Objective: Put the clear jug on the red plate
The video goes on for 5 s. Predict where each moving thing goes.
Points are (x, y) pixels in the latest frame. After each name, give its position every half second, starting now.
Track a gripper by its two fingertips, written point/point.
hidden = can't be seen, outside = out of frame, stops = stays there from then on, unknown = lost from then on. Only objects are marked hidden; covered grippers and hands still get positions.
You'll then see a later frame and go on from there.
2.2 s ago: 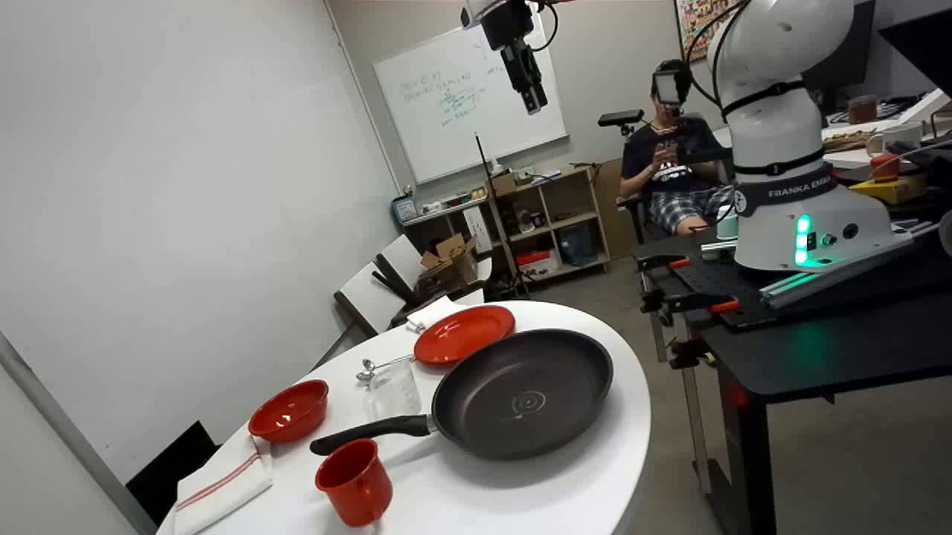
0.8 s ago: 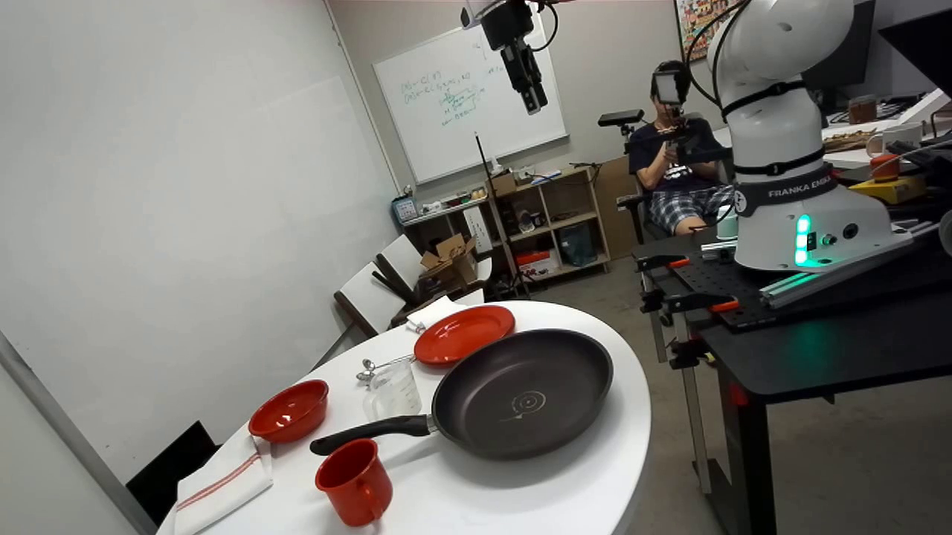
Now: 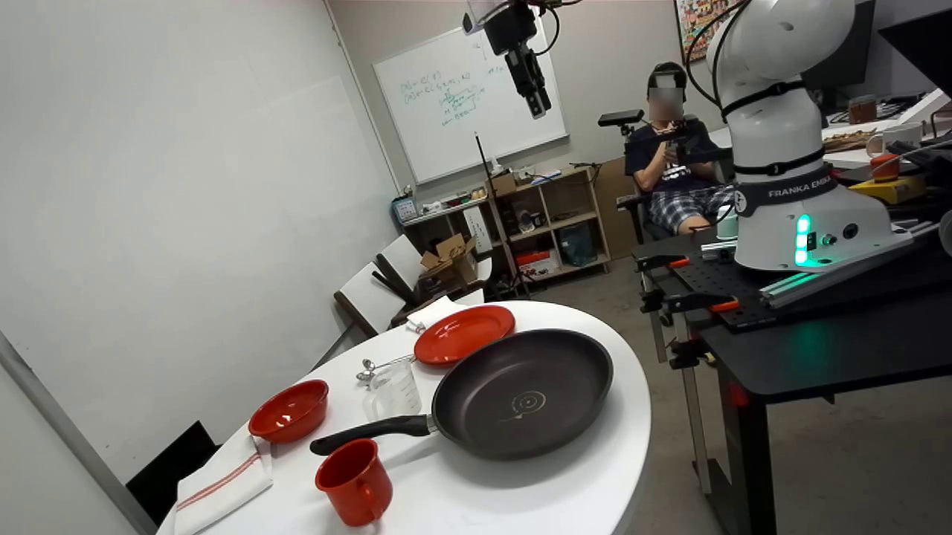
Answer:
gripper: (544, 111)/(539, 119) (577, 123)/(576, 133) (625, 114)/(629, 124) (627, 113)/(631, 123) (627, 113)/(631, 123) (627, 113)/(631, 123) (627, 113)/(631, 123) (608, 127)/(609, 139) (572, 168)/(570, 184) (519, 175)/(514, 190) (487, 160)/(477, 173)

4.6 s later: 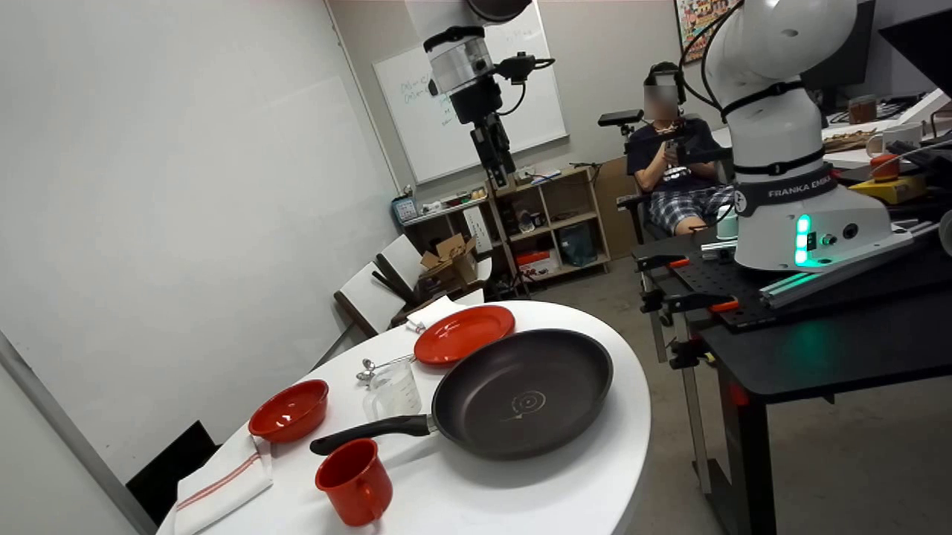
gripper: (509, 174)/(503, 189) (484, 157)/(474, 169) (469, 171)/(458, 183) (467, 193)/(458, 206) (467, 236)/(464, 254) (453, 274)/(450, 297) (434, 290)/(431, 317) (427, 294)/(425, 322) stops

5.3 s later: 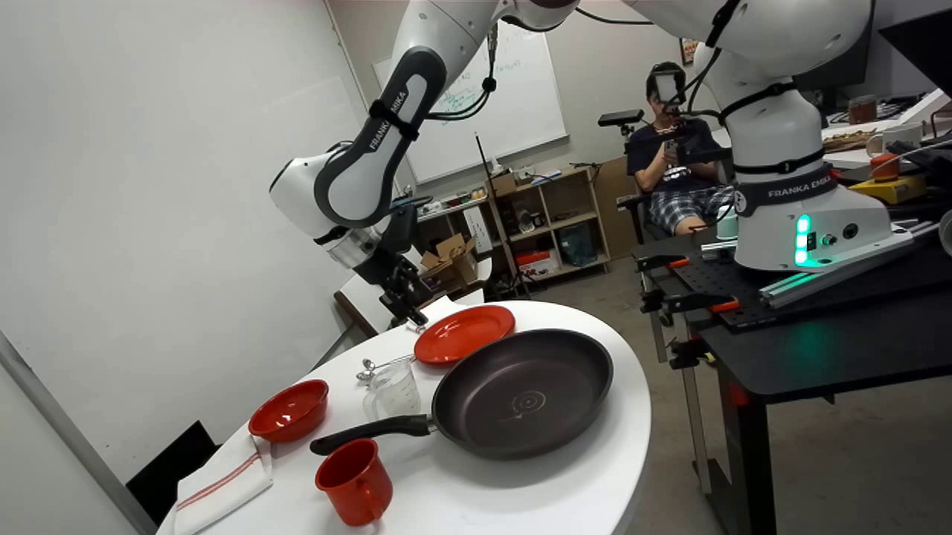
clear plastic measuring jug: (393, 392) (393, 392) (393, 392) (393, 392) (393, 392) (392, 392) (390, 392) (384, 390) (377, 371) (385, 348) (408, 337)
gripper: (426, 294)/(424, 322) (411, 304)/(407, 333) (411, 324)/(404, 353) (397, 333)/(386, 361) (395, 346)/(383, 375) (398, 357)/(389, 380) (397, 371)/(394, 377) (391, 370)/(391, 371) (385, 356)/(385, 357) (391, 328)/(391, 329) (418, 318)/(417, 319)

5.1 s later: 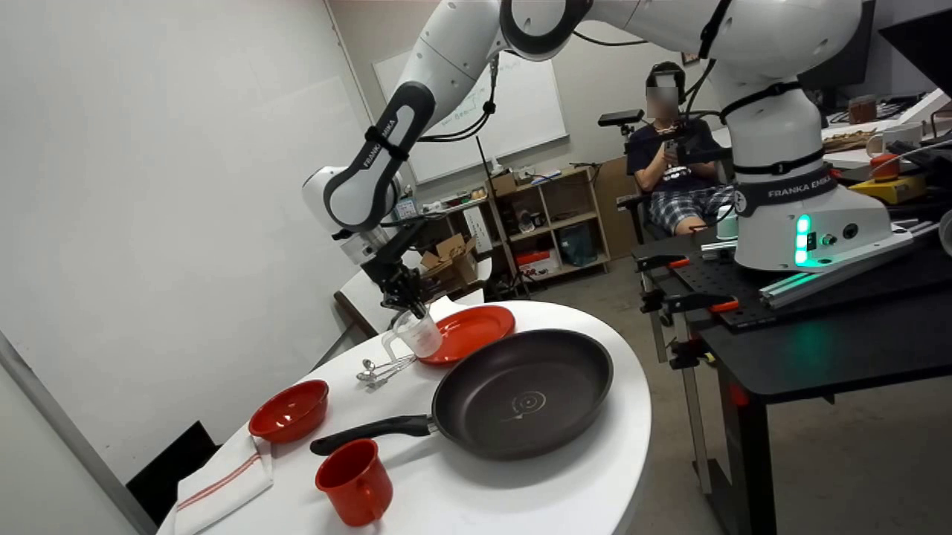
clear plastic measuring jug: (415, 334) (446, 327) (470, 322) (481, 311) (480, 303) (477, 296) (473, 294) (454, 308) (438, 324) stops
gripper: (424, 316)/(424, 317) (458, 311)/(457, 312) (481, 309)/(480, 309) (496, 298)/(495, 299) (494, 291)/(492, 292) (489, 285)/(488, 285) (486, 283)/(485, 284) (472, 292)/(471, 292) (446, 316)/(445, 317) stops

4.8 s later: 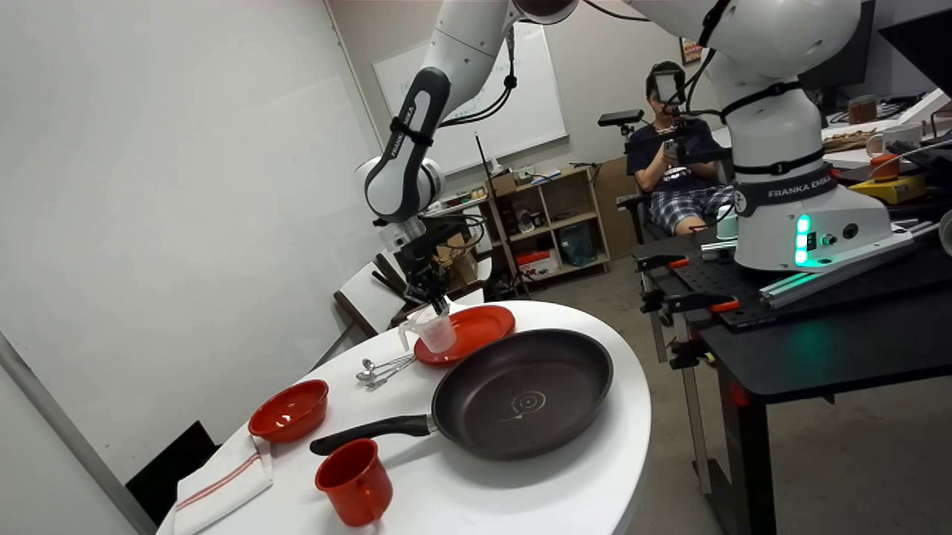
clear plastic measuring jug: (431, 328) (441, 328) (449, 328) (453, 329) stops
gripper: (445, 315)/(444, 315) (455, 314)/(454, 315) (464, 314)/(463, 315) (467, 315)/(466, 316) (470, 318)/(469, 318) (471, 318)/(470, 318) (471, 318)/(470, 318) (471, 318)/(470, 318) (476, 311)/(460, 322) (474, 300)/(445, 319) (461, 293)/(435, 314)

